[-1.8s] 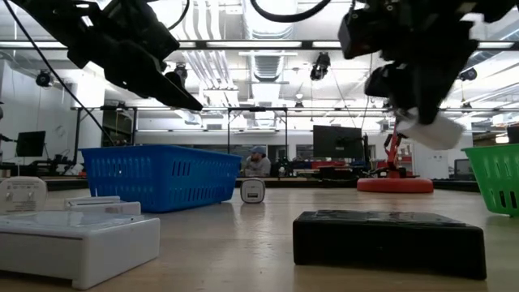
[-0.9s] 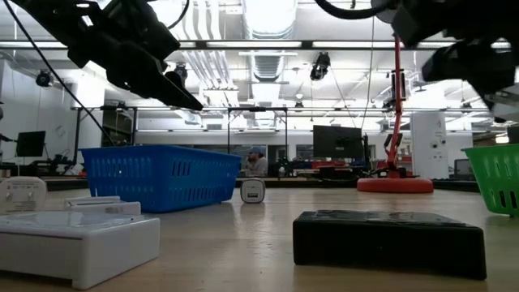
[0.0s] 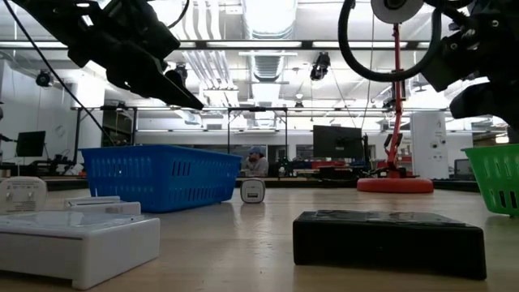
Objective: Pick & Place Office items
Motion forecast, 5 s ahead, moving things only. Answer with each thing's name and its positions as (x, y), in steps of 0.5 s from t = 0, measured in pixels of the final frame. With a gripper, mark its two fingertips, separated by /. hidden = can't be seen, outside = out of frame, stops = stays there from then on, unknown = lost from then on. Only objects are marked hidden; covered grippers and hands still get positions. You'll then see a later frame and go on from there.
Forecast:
robot's left gripper: (203, 108)/(188, 103) (202, 108)/(188, 104) (202, 108)/(188, 104) (202, 108)/(188, 104) (203, 108)/(188, 104) (203, 108)/(188, 105) (193, 121)/(182, 122) (186, 127)/(174, 129) (182, 116)/(172, 118) (180, 112)/(170, 112) (180, 112)/(170, 112)
robot's right gripper: outside outside outside outside outside/(495, 123) (463, 45)/(427, 81) (438, 58)/(396, 94) (455, 14)/(372, 99) outside/(392, 162) (442, 191)/(374, 194) (465, 232)/(386, 221)

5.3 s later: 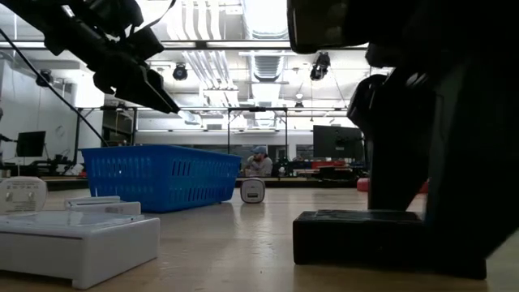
flat black box: (389, 243) (380, 237) (391, 241) (283, 177) (190, 116) (153, 69) (162, 42) (186, 38) (197, 42) (207, 45) (206, 46)
robot's left gripper: (180, 112)/(170, 113) (180, 112)/(170, 113) (180, 112)/(170, 112) (180, 111)/(171, 111) (182, 109)/(172, 108) (184, 105)/(173, 103) (179, 66)/(160, 54) (170, 56)/(148, 39) (175, 57)/(154, 42) (182, 43)/(161, 25) (202, 39)/(179, 20)
robot's right gripper: (437, 252)/(383, 228) (413, 247)/(387, 233) (424, 251)/(397, 239) (331, 212)/(325, 202) (196, 114)/(209, 112) (104, 53)/(123, 57) (164, 49)/(174, 52) (190, 38)/(196, 42) (205, 47)/(208, 51) (207, 53)/(210, 57) (206, 54)/(210, 58)

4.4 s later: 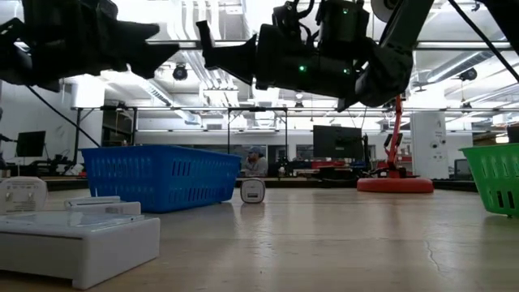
flat black box: (207, 45) (206, 46) (206, 48) (205, 49) (205, 50) (204, 54) (203, 60) (202, 67) (198, 73) (192, 78) (186, 88)
robot's left gripper: (180, 47)/(159, 30) (198, 42)/(176, 23) (216, 36)/(192, 15) (227, 38)/(206, 20) (223, 38)/(216, 32) (222, 39)/(215, 34) (221, 41)/(213, 35) (225, 51)/(216, 46) (221, 62)/(212, 58) (217, 75)/(208, 71) (207, 90)/(197, 86)
robot's right gripper: (206, 53)/(210, 56) (207, 53)/(210, 57) (206, 55)/(209, 59) (206, 57)/(209, 61) (206, 58)/(209, 62) (206, 58)/(209, 62) (204, 56)/(210, 65) (201, 85)/(208, 94) (226, 94)/(231, 101) (277, 126)/(275, 132) (317, 143)/(308, 148)

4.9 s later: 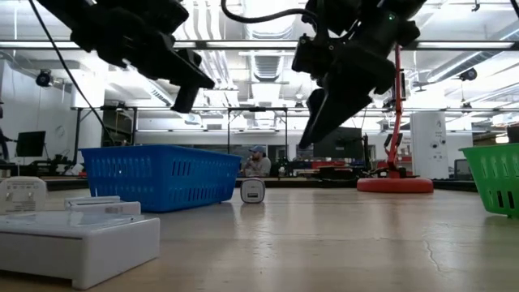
flat black box: (187, 83) (180, 110) (173, 137) (166, 165) hidden hidden hidden hidden hidden hidden hidden
robot's left gripper: (211, 86)/(201, 83) (199, 113)/(185, 110) (191, 142)/(175, 139) (183, 152)/(165, 148) (180, 166)/(162, 162) (175, 161)/(149, 154) (185, 160)/(160, 153) (194, 161)/(158, 151) (201, 150)/(167, 142) (206, 105)/(183, 98) (188, 83)/(175, 77)
robot's right gripper: (311, 140)/(303, 146) (327, 143)/(317, 149) (331, 145)/(321, 151) (333, 146)/(323, 152) (334, 146)/(323, 152) (335, 146)/(323, 152) (335, 147)/(324, 153) (335, 147)/(324, 153) (333, 145)/(321, 152) (325, 147)/(314, 154) (302, 134)/(291, 144)

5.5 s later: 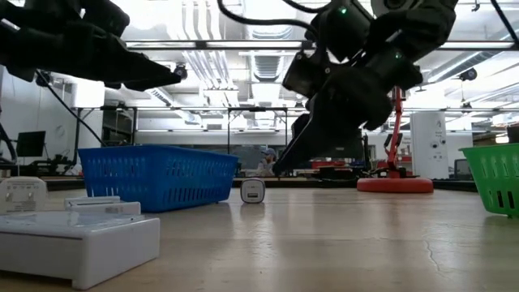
small white USB charger: (253, 191) (253, 191) (253, 191) (252, 191) (251, 191) (250, 191) (247, 191) (246, 192) (249, 177) (265, 160) (293, 148)
robot's right gripper: (283, 164)/(275, 170) (271, 167)/(267, 170) (266, 175)/(264, 176) (254, 196)/(255, 193) (251, 188)/(252, 186) (252, 189)/(252, 186) (251, 188)/(251, 186) (252, 188)/(252, 187) (257, 180)/(257, 178) (274, 160)/(274, 157) (302, 145)/(301, 143)

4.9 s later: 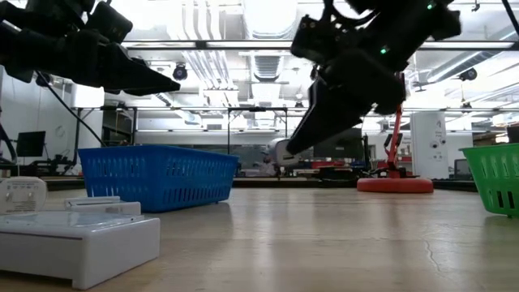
small white USB charger: (282, 152) (336, 129) (397, 118) (463, 122) (503, 127) hidden hidden hidden hidden hidden hidden
robot's right gripper: (292, 148)/(292, 146) (345, 124)/(342, 123) (405, 108)/(398, 108) (480, 113)/(466, 115) outside outside outside outside outside (497, 88)/(468, 100) (345, 36)/(338, 41)

